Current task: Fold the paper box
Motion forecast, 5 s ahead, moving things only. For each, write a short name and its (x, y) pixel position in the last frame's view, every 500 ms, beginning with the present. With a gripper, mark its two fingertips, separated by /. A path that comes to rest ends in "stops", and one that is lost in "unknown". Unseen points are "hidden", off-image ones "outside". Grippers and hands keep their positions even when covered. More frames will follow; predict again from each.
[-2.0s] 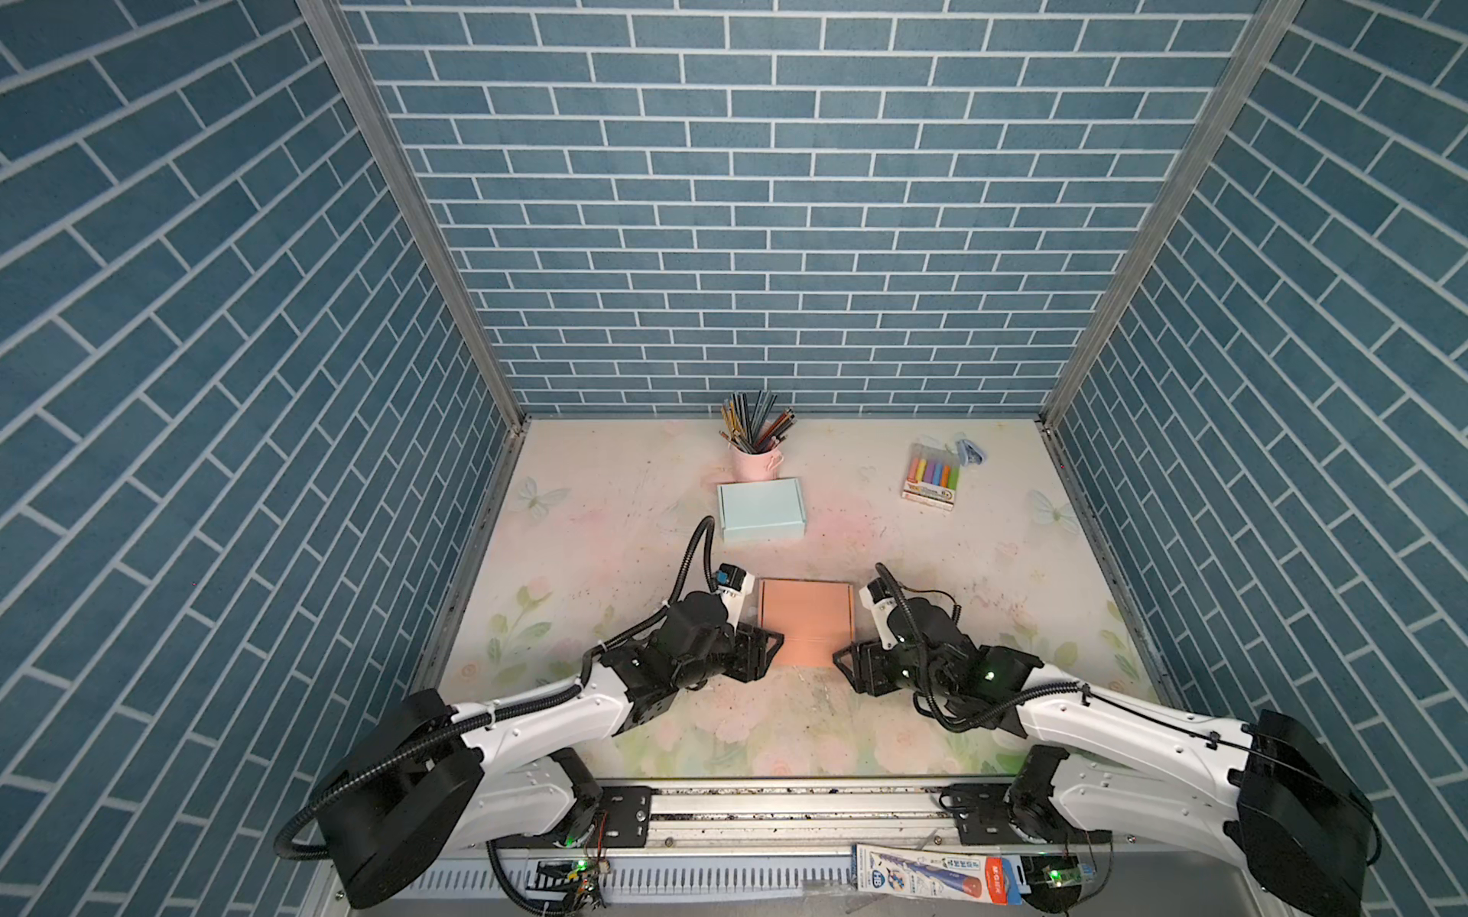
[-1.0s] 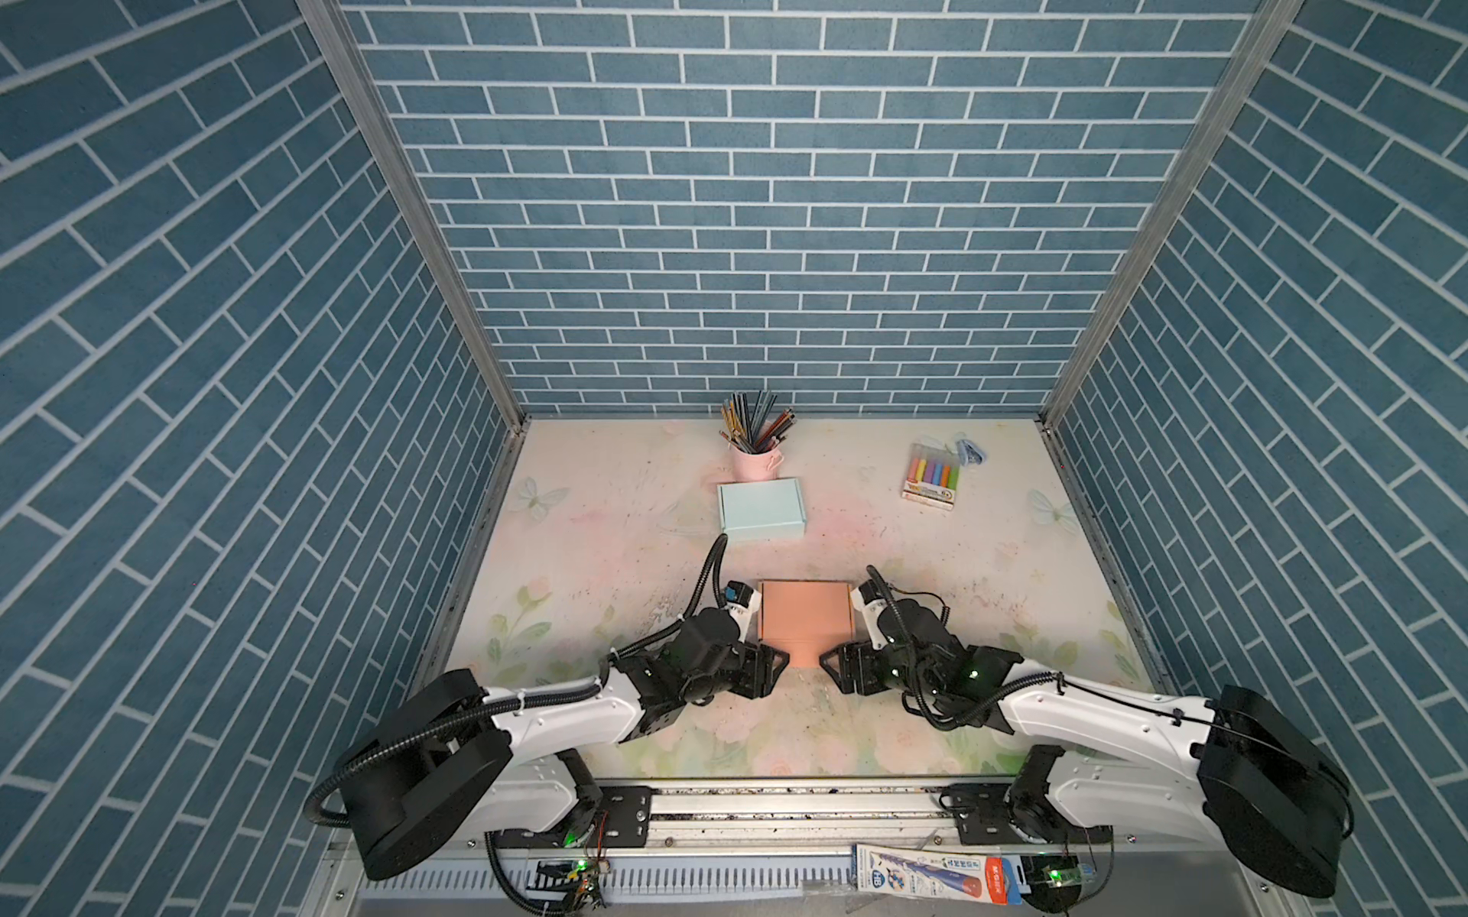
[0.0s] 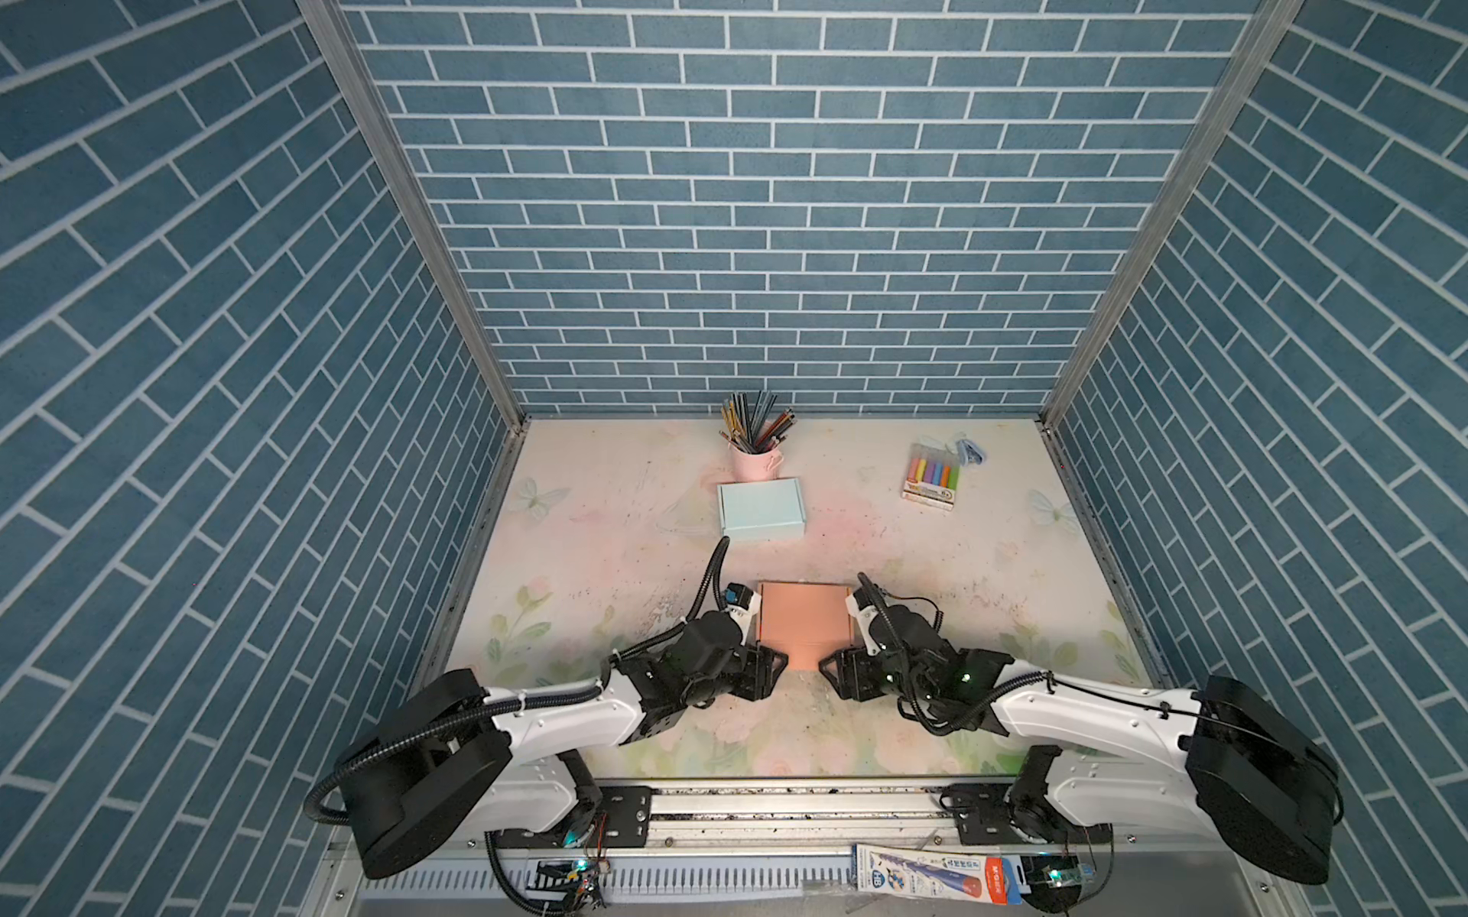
robot's left gripper: (758, 652)/(786, 660) (757, 651)/(784, 659) (756, 651)/(779, 657) (756, 650)/(777, 656) (755, 653)/(776, 658) (755, 653)/(776, 657) (754, 654)/(772, 657) (752, 652)/(769, 656) (751, 648)/(767, 652) (742, 641)/(760, 645) (761, 644)/(780, 651)
robot's right gripper: (820, 667)/(852, 660) (822, 666)/(852, 660) (821, 665)/(851, 659) (821, 665)/(850, 659) (820, 665)/(850, 659) (818, 663)/(847, 656) (818, 662)/(848, 656) (820, 661)/(850, 655) (819, 659)/(853, 653) (834, 653)/(873, 645) (825, 588)/(862, 579)

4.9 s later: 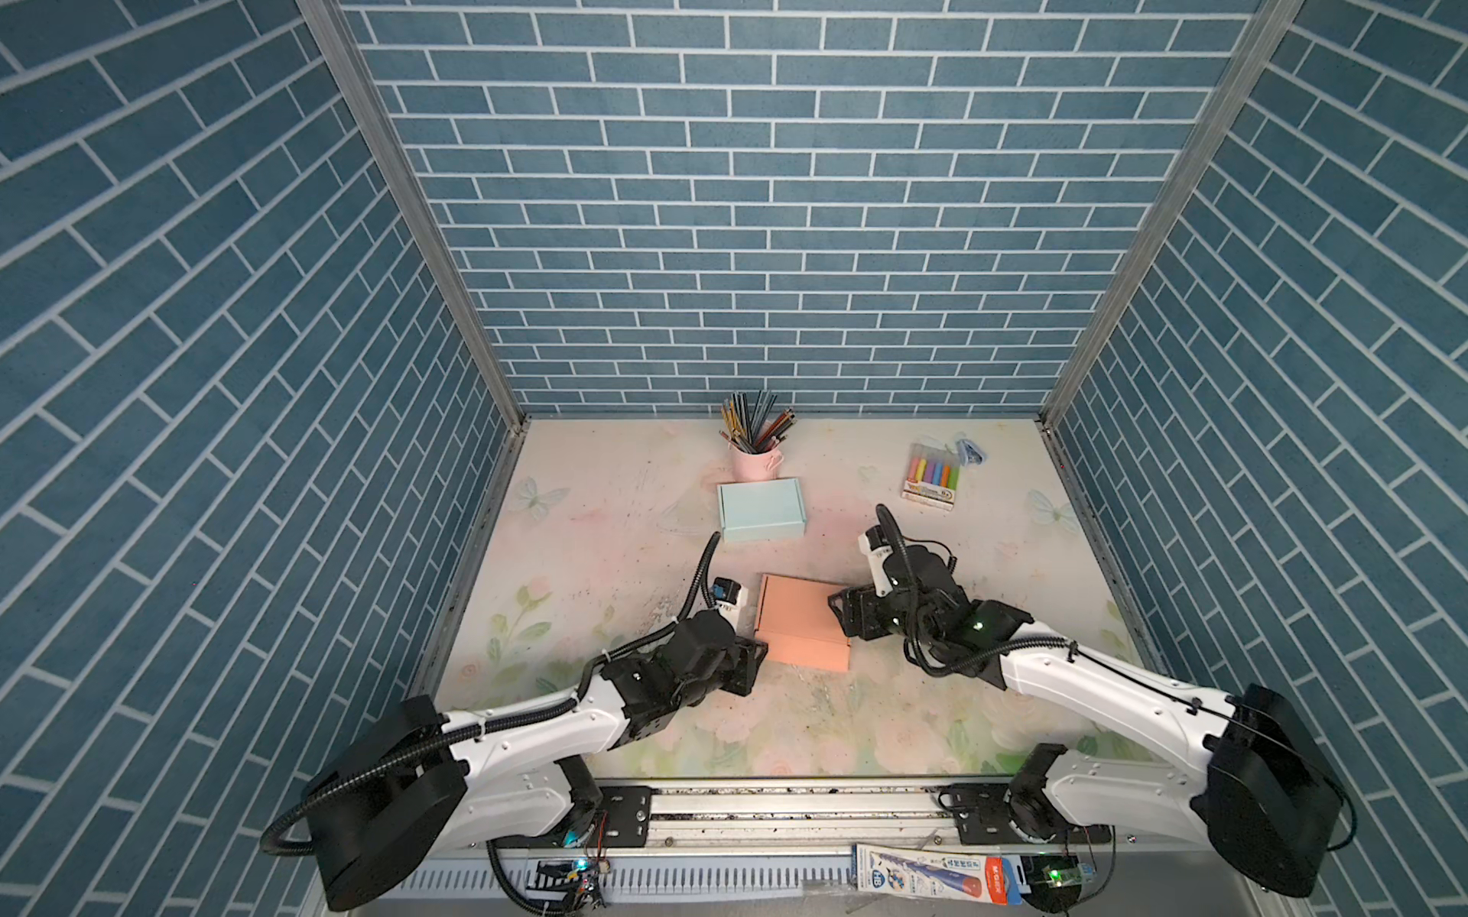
robot's left gripper: (747, 643)/(766, 648) (777, 651)/(796, 658) (780, 653)/(798, 660) (784, 651)/(800, 657) (785, 649)/(802, 656) (786, 649)/(802, 656) (783, 649)/(800, 657) (771, 654)/(789, 663) (737, 594)/(754, 597) stops
robot's right gripper: (831, 600)/(869, 592) (804, 569)/(838, 559) (793, 583)/(824, 573) (792, 599)/(818, 591) (791, 600)/(815, 593) (788, 600)/(812, 592) (785, 602)/(808, 593) (778, 598)/(809, 588) (819, 586)/(843, 577) (851, 652)/(861, 649) (849, 663)/(858, 660)

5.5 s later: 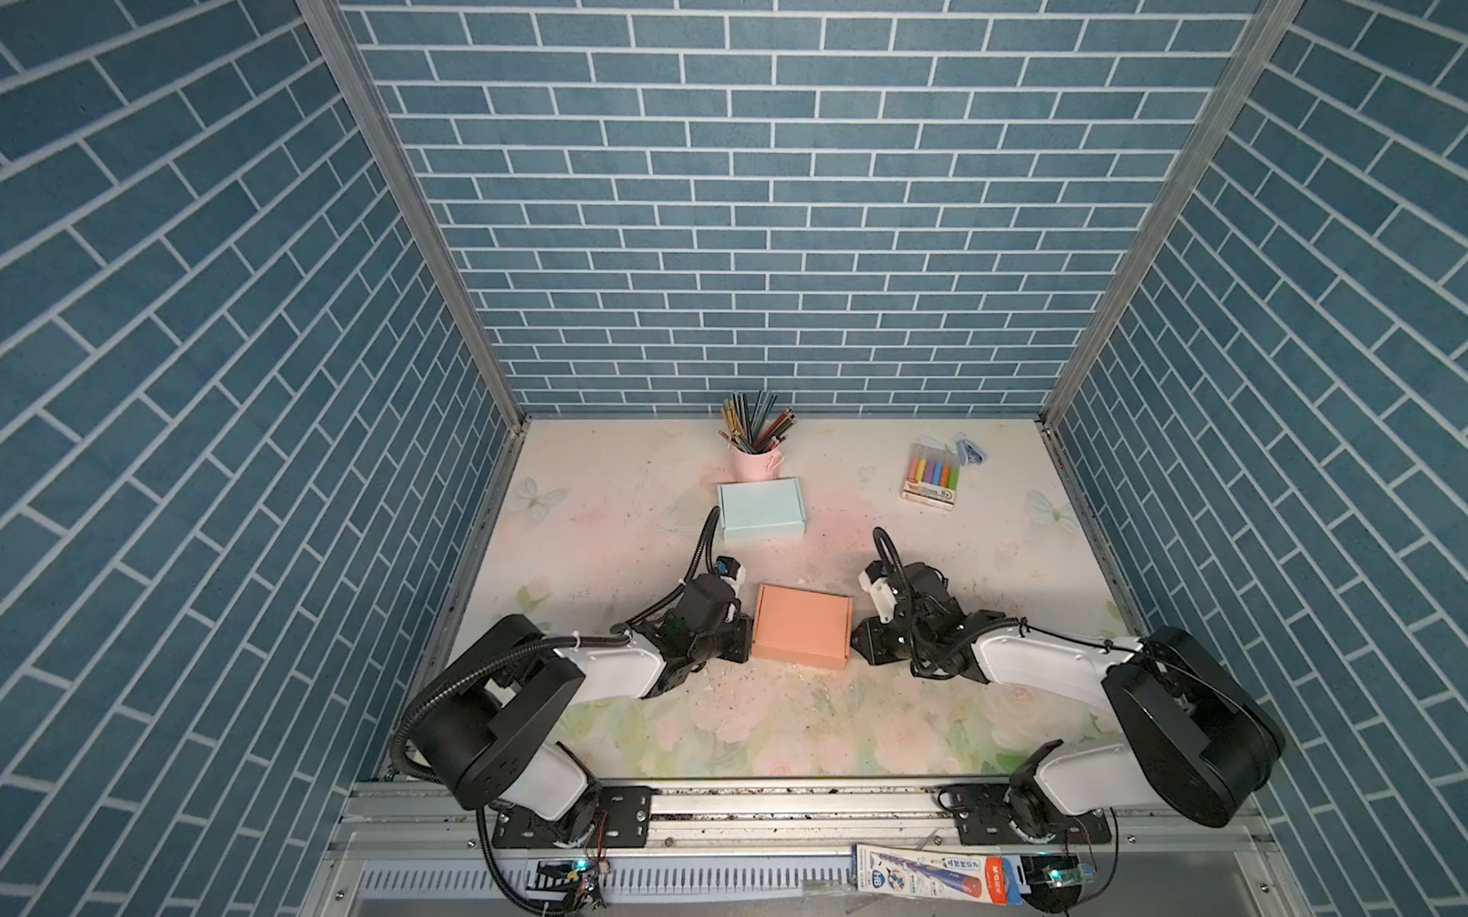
robot's left gripper: (746, 624)/(755, 626) (751, 658)/(761, 661) (737, 656)/(747, 659) (723, 607)/(733, 608) (732, 608)/(742, 610) (738, 629)/(748, 631) (741, 645)/(751, 648) (746, 652)/(756, 654) (745, 653)/(754, 655) (751, 667)/(760, 669) (751, 665)/(761, 667)
robot's right gripper: (848, 642)/(857, 640) (838, 605)/(847, 603) (850, 605)/(860, 603) (865, 633)/(875, 631) (850, 655)/(858, 653) (838, 636)/(845, 635) (829, 626)/(836, 624) (825, 621)/(831, 619) (840, 645)/(846, 643) (831, 664)/(837, 662) (826, 666)/(833, 664)

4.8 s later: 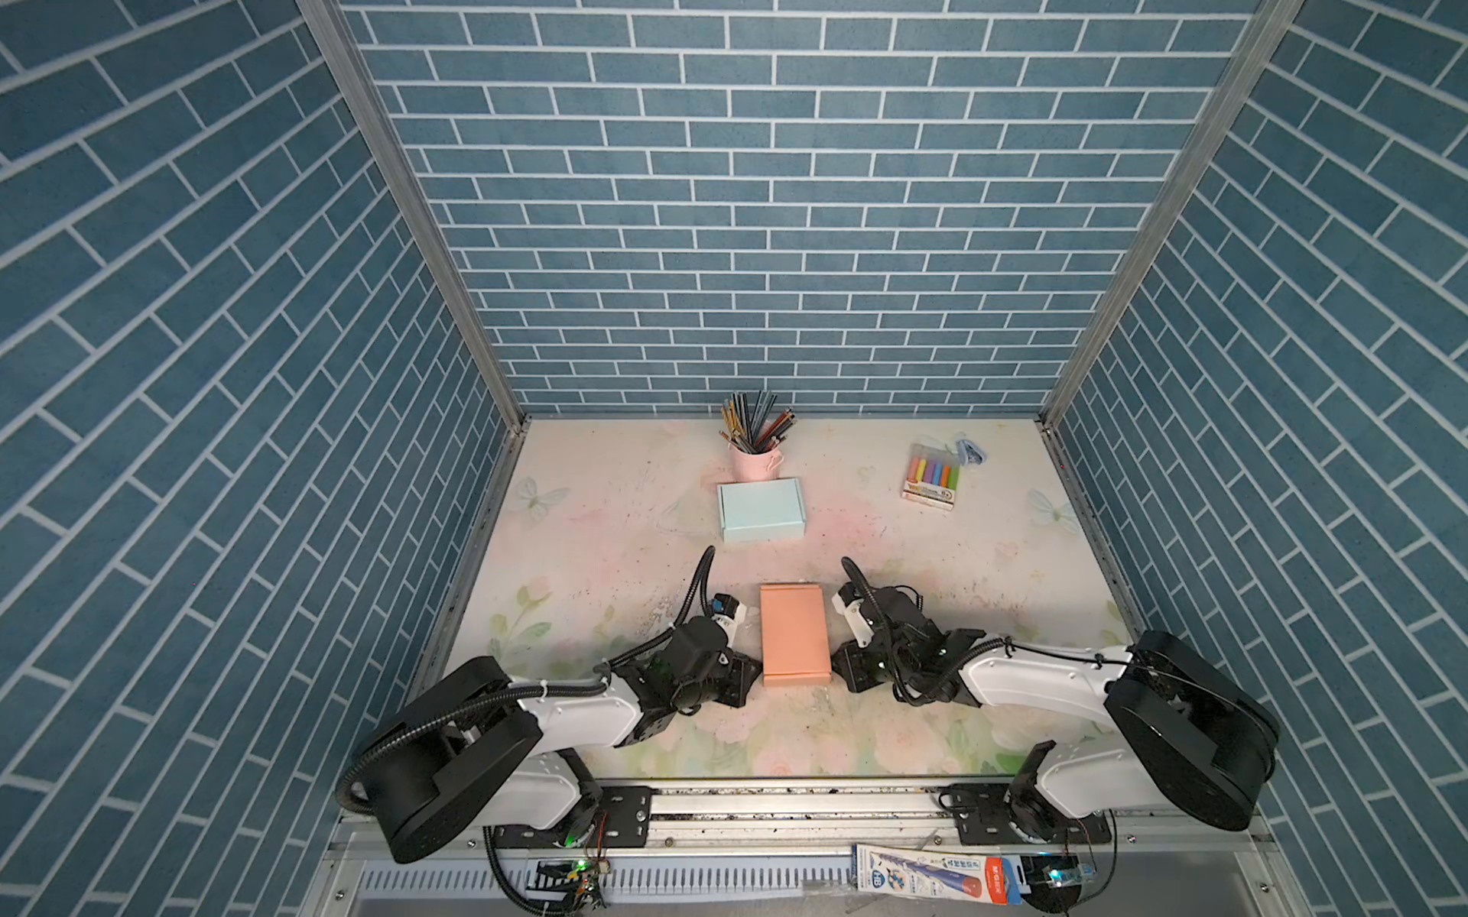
robot's left gripper: (752, 667)/(762, 669) (750, 663)/(760, 665) (726, 643)/(736, 644) (741, 615)/(750, 617) (755, 611)/(763, 612) (752, 612)/(760, 613) (738, 604)/(747, 605) (748, 597)/(757, 598) (752, 596)/(761, 597) (733, 613)/(741, 614) (740, 651)/(758, 658)
robot's right gripper: (828, 665)/(835, 663) (825, 665)/(832, 663) (839, 650)/(845, 648) (837, 623)/(844, 622) (825, 615)/(832, 614) (824, 616)/(830, 614) (834, 607)/(840, 606) (823, 599)/(829, 598) (823, 600)/(829, 599) (834, 590)/(846, 587) (793, 561)/(818, 552)

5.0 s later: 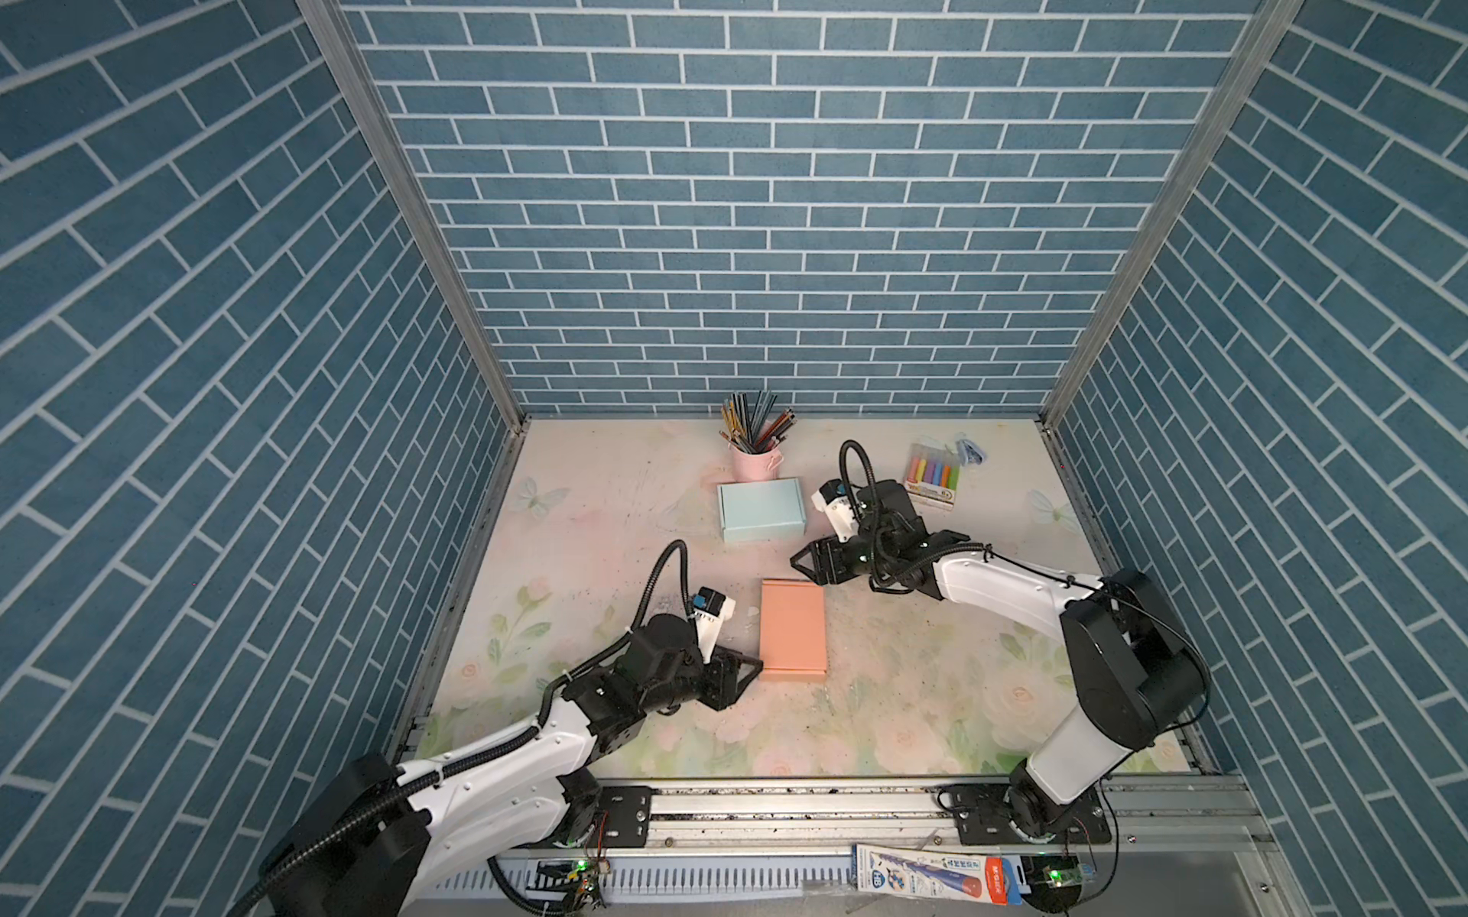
salmon paper box: (794, 628) (794, 628) (790, 629) (794, 624) (810, 611) (837, 596) (859, 580) (867, 573) stops
robot's left gripper: (743, 657)/(761, 665) (777, 711)/(796, 727) (780, 699)/(803, 716) (767, 670)/(788, 680) (770, 649)/(792, 658) (796, 609)/(818, 616) (819, 577)/(840, 583) (824, 568)/(846, 574) (826, 569)/(847, 575) (824, 569)/(854, 578) (780, 571)/(819, 586)
robot's right gripper: (791, 562)/(816, 554) (774, 583)/(796, 574) (774, 582)/(794, 574) (789, 589)/(805, 583) (817, 593)/(835, 588) (858, 588)/(877, 586) (882, 580)/(903, 581) (887, 572)/(907, 574) (885, 564)/(908, 566) (888, 562)/(926, 564) (887, 581)/(928, 580)

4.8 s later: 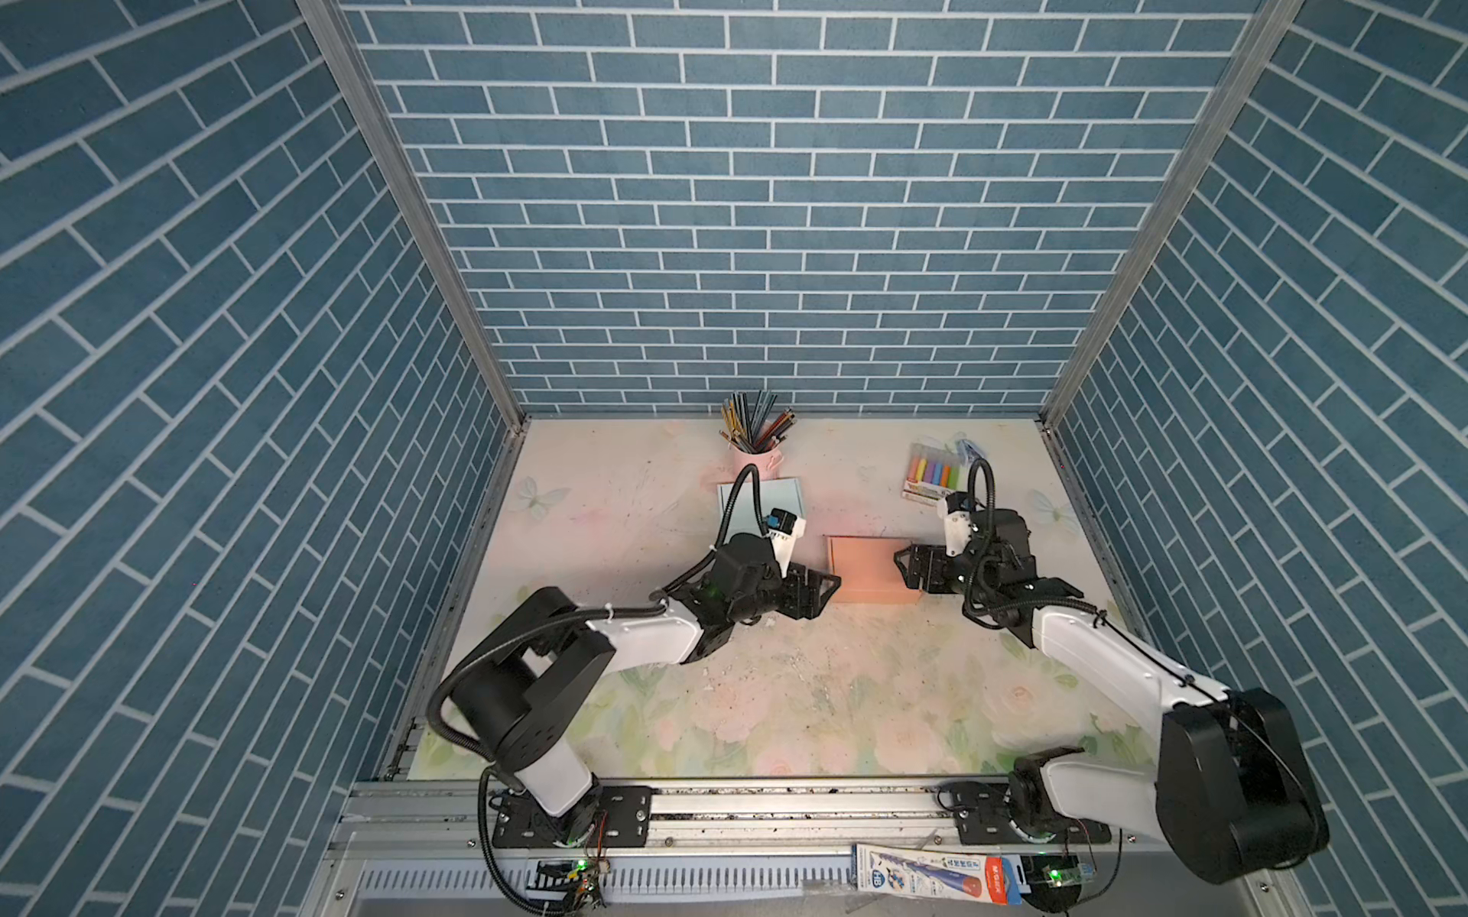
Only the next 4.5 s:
salmon paper box: (872, 571) (872, 571) (870, 569) (865, 558) (858, 538) (851, 518) (853, 504) stops
robot's left gripper: (806, 569)/(839, 580) (761, 579)/(801, 594) (749, 594)/(789, 609) (740, 596)/(781, 611) (734, 603)/(776, 617) (727, 601)/(769, 615) (721, 601)/(763, 615) (718, 602)/(760, 616) (714, 602)/(756, 614) (691, 600)/(736, 608)
robot's right gripper: (895, 558)/(935, 559) (874, 616)/(914, 613) (869, 617)/(903, 616) (858, 588)/(891, 588) (853, 568)/(885, 570) (845, 546)/(876, 549) (844, 530)/(873, 535) (844, 529)/(874, 534) (853, 543)/(884, 548) (878, 558)/(914, 560)

